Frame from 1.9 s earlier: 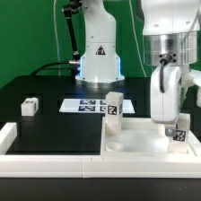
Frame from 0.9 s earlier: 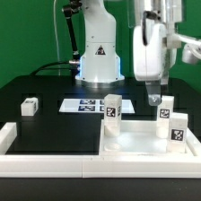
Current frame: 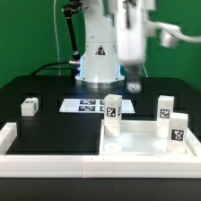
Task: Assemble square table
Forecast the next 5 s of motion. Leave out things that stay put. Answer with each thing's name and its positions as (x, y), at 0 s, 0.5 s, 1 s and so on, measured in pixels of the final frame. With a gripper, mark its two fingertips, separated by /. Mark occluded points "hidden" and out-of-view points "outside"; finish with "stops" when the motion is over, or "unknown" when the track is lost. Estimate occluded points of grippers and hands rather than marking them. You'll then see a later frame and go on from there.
gripper: (135, 84)/(134, 90) (124, 82)/(132, 85) (64, 86)/(84, 88) (53, 87)/(81, 88) (22, 84)/(50, 84) (23, 86)/(50, 85) (12, 84)/(37, 84) (2, 91)/(28, 87) (2, 92)/(29, 88) (11, 106)/(36, 105) (17, 106)/(41, 105)

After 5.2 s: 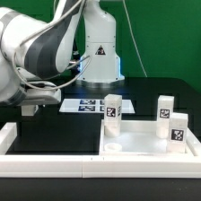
white table leg: (30, 106) (30, 106) (31, 105) (33, 92) (37, 86) (48, 86) (59, 86) (88, 89) (93, 91) (110, 98) (122, 102)
gripper: (16, 106)/(40, 105) (23, 106)/(33, 105) (23, 104)/(34, 104) (27, 84)/(39, 82) (32, 79)/(45, 78) (39, 64)/(55, 64) (57, 78)/(72, 79) (79, 71)/(95, 74) (70, 81)/(86, 83) (126, 85)/(144, 84) (113, 92)/(131, 91)

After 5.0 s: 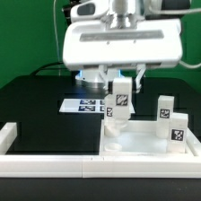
white table leg: (122, 102) (116, 119) (116, 122) (116, 125) (116, 128) stops
white table leg: (178, 133) (178, 133) (178, 133) (178, 132) (178, 131) (178, 131) (178, 131) (179, 131) (180, 131) (183, 133) (183, 133)
white table leg: (113, 116) (113, 116) (111, 116) (110, 116) (108, 116) (108, 116) (108, 116) (108, 116) (109, 116) (114, 116) (114, 116)
white table leg: (165, 117) (165, 117) (163, 116) (161, 116) (159, 115) (159, 115) (159, 115) (159, 115) (160, 115) (166, 117) (166, 117)
gripper: (113, 92)/(131, 91) (108, 108)/(124, 108) (108, 117)/(124, 117) (108, 119)/(125, 119) (99, 120)/(134, 121) (103, 119)/(139, 118) (101, 118)/(139, 115) (100, 121)/(130, 119) (109, 120)/(124, 121) (119, 121)/(124, 125) (120, 121)/(123, 127)

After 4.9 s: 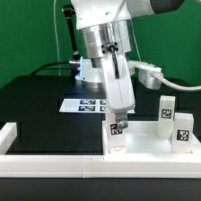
white table leg: (116, 129) (116, 129) (116, 129) (117, 129) (120, 129) stops
gripper: (120, 121)/(122, 126) (111, 121)/(136, 127) (103, 124)/(139, 124) (110, 124)/(128, 125) (116, 123)/(123, 127) (120, 124)/(120, 128) (112, 125)/(132, 130) (102, 126)/(137, 127) (111, 127)/(124, 128) (116, 125)/(117, 130) (115, 127)/(129, 132)

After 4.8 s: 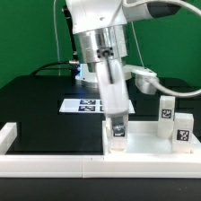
gripper: (117, 126)/(119, 131) (109, 128)/(136, 132) (101, 129)/(138, 129) (111, 129)/(127, 130) (115, 128)/(120, 133) (111, 129)/(121, 136) (101, 130)/(132, 134) (105, 128)/(139, 128) (110, 128)/(126, 130) (114, 124)/(119, 130) (111, 126)/(130, 134)

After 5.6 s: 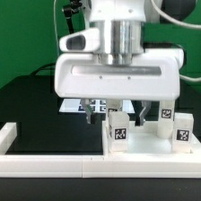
white table leg: (119, 133) (119, 132) (119, 129) (119, 129) (119, 129) (118, 129) (117, 129) (118, 129) (116, 130) stops
white table leg: (183, 133) (182, 133) (180, 130) stops
white square tabletop: (149, 140) (149, 139) (148, 138) (148, 138) (148, 138) (147, 138) (147, 138) (148, 138) (145, 138) stops
white table leg: (114, 116) (114, 116) (114, 114) (114, 114) (114, 114) (114, 114) (114, 114) (114, 114) (111, 115) stops
white table leg: (166, 117) (166, 117) (165, 115) (165, 115) (165, 115) (165, 115) (165, 115) (165, 115) (162, 115) stops
gripper: (97, 124)/(135, 127) (107, 124)/(126, 126) (115, 128)/(115, 128) (119, 126)/(124, 127) (106, 124)/(140, 126) (100, 121)/(136, 124) (107, 122)/(131, 125) (113, 122)/(126, 125) (120, 123)/(121, 128) (120, 123)/(133, 131) (110, 125)/(139, 131)

